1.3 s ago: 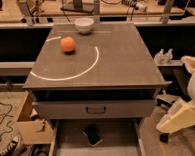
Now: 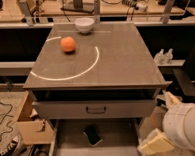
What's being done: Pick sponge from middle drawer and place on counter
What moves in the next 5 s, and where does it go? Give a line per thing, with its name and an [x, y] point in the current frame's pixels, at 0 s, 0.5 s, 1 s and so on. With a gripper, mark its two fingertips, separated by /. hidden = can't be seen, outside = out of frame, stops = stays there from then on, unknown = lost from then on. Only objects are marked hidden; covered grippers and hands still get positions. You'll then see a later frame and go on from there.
robot gripper: [139, 149]/[167, 93] [120, 152]/[148, 107] [112, 153]/[140, 115] [106, 154]/[132, 118] [105, 155]/[130, 120] [105, 154]/[129, 121] [100, 151]/[123, 120] [94, 147]/[116, 120] [90, 147]/[111, 121] [88, 148]/[109, 122] [86, 148]/[107, 123]

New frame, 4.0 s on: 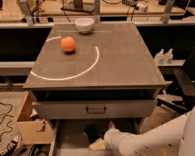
robot gripper: [90, 147]/[111, 121] [88, 148]/[109, 122] [86, 148]/[107, 123] [84, 148]/[105, 124] [83, 148]/[104, 125] [83, 146]/[101, 127] [85, 143]/[99, 129] [87, 141]/[97, 130] [87, 141]/[97, 130] [88, 141]/[97, 130] [90, 144]/[98, 131]

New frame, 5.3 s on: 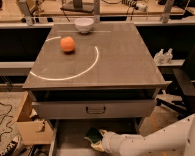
green and yellow sponge: [95, 138] [96, 139] [97, 140] [100, 131] [108, 130] [109, 131] [113, 132] [123, 118] [133, 105] [140, 91] [141, 74]
robot gripper: [91, 145]/[99, 131] [93, 147]/[100, 131] [94, 148]/[101, 132] [97, 141]/[104, 124] [104, 140]/[111, 123] [105, 140]/[112, 123] [108, 142]/[115, 123] [117, 129]/[126, 110] [127, 116]/[137, 97] [133, 102]/[145, 82] [134, 85]/[146, 66]

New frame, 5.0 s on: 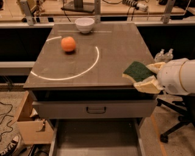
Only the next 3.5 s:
green and yellow sponge: [141, 74] [134, 68] [133, 65] [133, 51] [125, 42] [122, 41] [119, 41] [119, 42]
robot gripper: [134, 85]/[146, 66] [128, 78]/[140, 61] [128, 75]/[139, 58] [130, 59]/[139, 45] [123, 49]/[130, 37] [120, 48]/[128, 37] [118, 48]/[125, 36] [116, 49]/[124, 37]

